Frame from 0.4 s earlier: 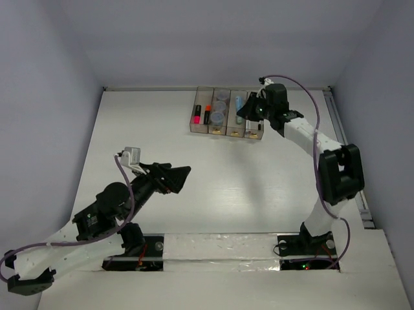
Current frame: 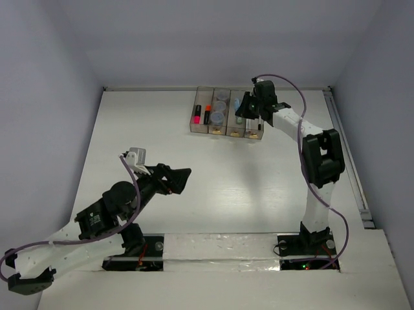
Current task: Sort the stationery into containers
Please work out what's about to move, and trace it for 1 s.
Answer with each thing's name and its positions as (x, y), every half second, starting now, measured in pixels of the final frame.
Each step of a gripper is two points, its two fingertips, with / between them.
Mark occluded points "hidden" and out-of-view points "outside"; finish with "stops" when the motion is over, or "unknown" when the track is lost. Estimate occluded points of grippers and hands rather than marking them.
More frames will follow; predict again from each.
light blue highlighter: (237, 107) (232, 119) (232, 119)
robot's left gripper: (170, 166)/(191, 169) (167, 164)/(188, 167) (157, 152)/(179, 154)
robot's right gripper: (236, 113)/(238, 114) (234, 106)/(250, 108) (293, 127)/(312, 121)

